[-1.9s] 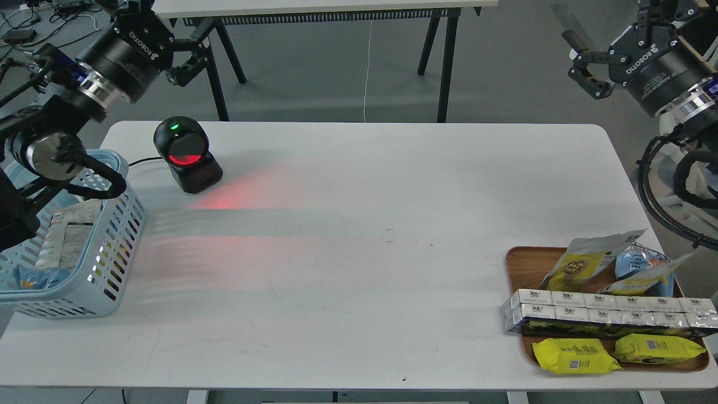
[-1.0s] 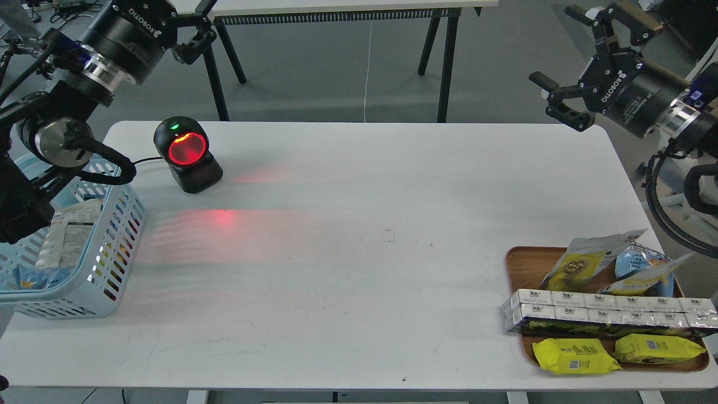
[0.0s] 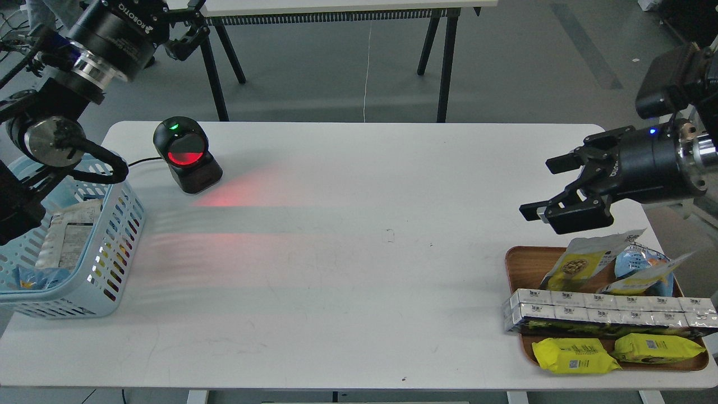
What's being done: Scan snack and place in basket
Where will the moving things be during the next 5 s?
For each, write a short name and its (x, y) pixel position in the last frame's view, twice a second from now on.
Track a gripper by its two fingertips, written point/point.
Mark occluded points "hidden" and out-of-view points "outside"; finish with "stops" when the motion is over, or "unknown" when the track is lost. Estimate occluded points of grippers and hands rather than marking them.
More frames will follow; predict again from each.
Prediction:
yellow and white snack pouch: (586, 260) (586, 260) (585, 261) (547, 238) (500, 208) (415, 185) (362, 247) (332, 284) (331, 276) stops
robot's left gripper: outside outside/(218, 2) outside/(218, 10) outside/(218, 10) outside/(219, 11) outside/(215, 10) outside/(209, 12) outside/(208, 14) outside/(206, 14) outside/(197, 13) outside
robot's right gripper: (520, 205)/(546, 166) (586, 256)/(602, 205) (595, 263)/(610, 222) (584, 247)/(584, 246) (569, 224)/(569, 224) (439, 175)/(439, 175) (341, 252)/(341, 252) (338, 277)/(338, 277) (334, 296)/(330, 245) (301, 218)/(317, 170) (444, 8)/(470, 24)

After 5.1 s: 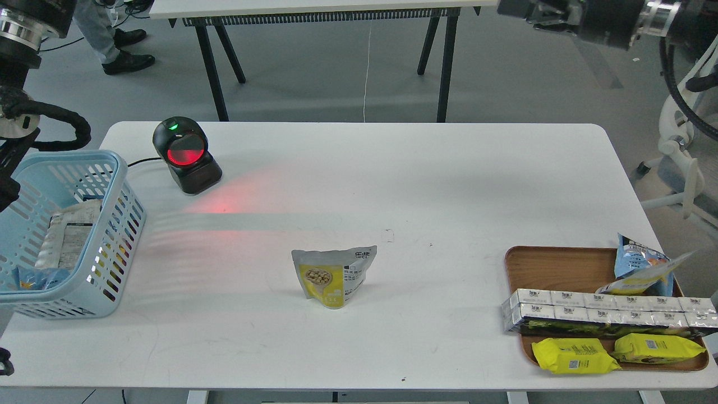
yellow and white snack pouch: (333, 274) (333, 274) (333, 274) (333, 274) (333, 274) (334, 275) (333, 274) (306, 237) (228, 148) (168, 128) (66, 126)
robot's left gripper: outside outside (333, 206)/(300, 187) (322, 234)/(296, 198) (317, 275)/(297, 233) (333, 274)/(324, 253) (331, 268)/(331, 268) (305, 233)/(305, 233) (228, 143)/(228, 143) (167, 115)/(167, 115) (47, 93)/(47, 93)
robot's right gripper: outside/(496, 9) outside/(577, 13) outside/(628, 20) outside/(613, 40) (674, 2)/(624, 55) (677, 9)/(627, 60) (673, 24)/(626, 74) (676, 22)/(627, 72) (678, 18)/(628, 68) (678, 22)/(629, 71) (663, 30)/(615, 77)

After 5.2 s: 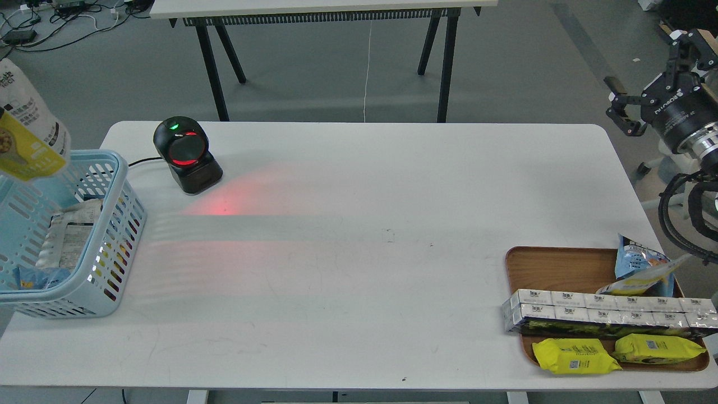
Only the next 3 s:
yellow and white snack pouch: (22, 126) (26, 184) (67, 203) (80, 206) stops
robot's left gripper: (2, 116)/(2, 116) (4, 176)/(4, 176) (79, 207)/(65, 198) (143, 38)/(107, 33) outside outside outside/(190, 19)
robot's right gripper: (658, 31)/(612, 78) (652, 30)/(605, 78) (652, 30)/(606, 77) (652, 4)/(603, 54) outside outside outside/(559, 45)

